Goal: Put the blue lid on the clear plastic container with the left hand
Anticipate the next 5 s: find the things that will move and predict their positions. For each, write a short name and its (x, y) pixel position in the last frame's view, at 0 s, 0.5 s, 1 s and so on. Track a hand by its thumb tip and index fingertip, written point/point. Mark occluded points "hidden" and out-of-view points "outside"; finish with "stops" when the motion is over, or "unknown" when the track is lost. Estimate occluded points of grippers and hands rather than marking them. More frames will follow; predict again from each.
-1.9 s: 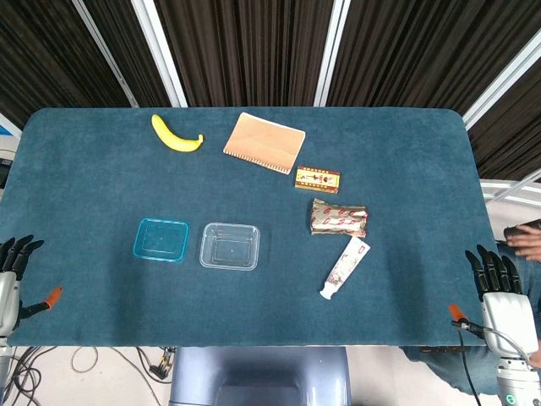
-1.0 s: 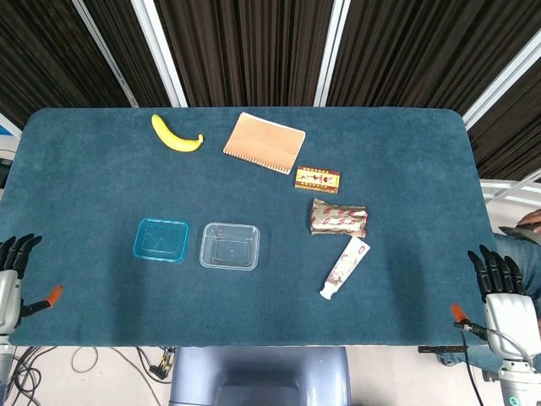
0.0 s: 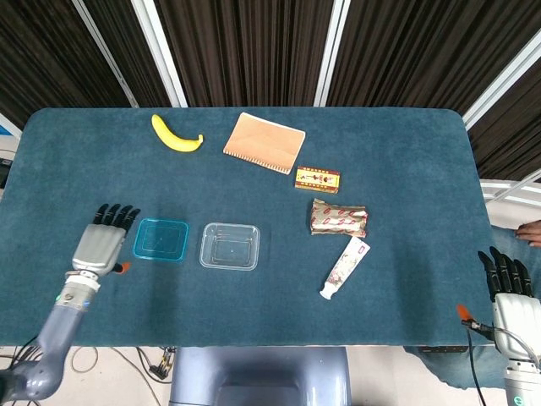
blue plastic lid: (161, 240) (161, 240) (161, 240) (161, 240) (161, 240) (161, 240) (159, 237) (172, 227) (208, 235) (223, 242) (228, 243)
left robot hand: (129, 264)/(139, 210) (153, 264)/(166, 213) (159, 263)/(174, 215) (161, 263)/(177, 216) (161, 263)/(178, 216) (161, 263)/(178, 216) (161, 262)/(173, 213) (174, 253)/(187, 201) (205, 261)/(223, 207) (222, 269)/(238, 216) (226, 270)/(241, 217)
right robot hand: (458, 305)/(478, 252) (462, 304)/(483, 251) (463, 304)/(486, 250) stops
human hand: (529, 244)/(516, 236) (533, 255)/(507, 242) (533, 268)/(511, 254) stops

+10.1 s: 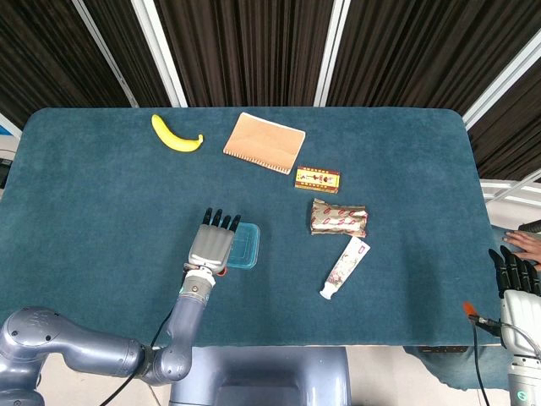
left robot hand: (227, 269)/(239, 216) (230, 275)/(246, 221) (237, 253)/(247, 229) (237, 238)/(242, 227) (234, 239)/(241, 225) (230, 242)/(238, 228) (232, 244)/(238, 229) (231, 245)/(237, 231) (228, 246)/(234, 231) (233, 247)/(239, 232) (236, 246)/(243, 233)

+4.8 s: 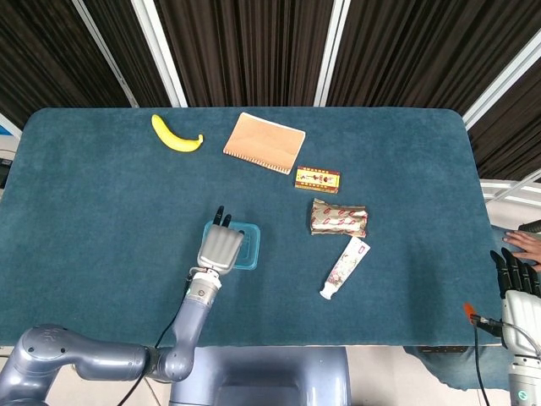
left robot hand: (236, 247)/(243, 233) (236, 245)/(243, 233) (228, 228)/(237, 214) (229, 217)/(238, 203) (250, 223)/(261, 210) (254, 225)/(265, 212) (253, 225)/(263, 212) (251, 225)/(261, 212) (251, 227)/(261, 215) stops

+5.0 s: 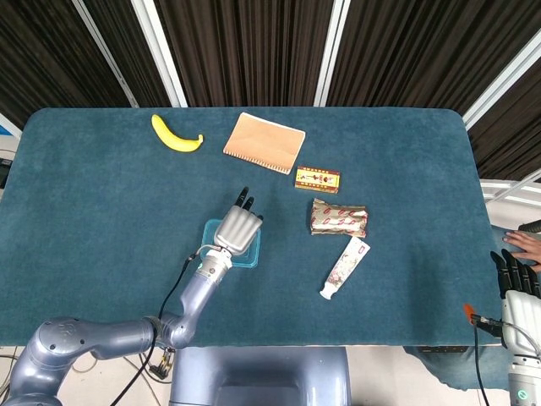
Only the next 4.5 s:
left robot hand: (252, 231)/(262, 219) (235, 225)/(246, 213) (221, 222)/(231, 209) (218, 227)/(229, 214) (217, 227)/(227, 214) (218, 227)/(227, 213) (219, 227)/(228, 214) (220, 228)/(230, 215) (181, 218)/(186, 189) (101, 259)/(98, 225)

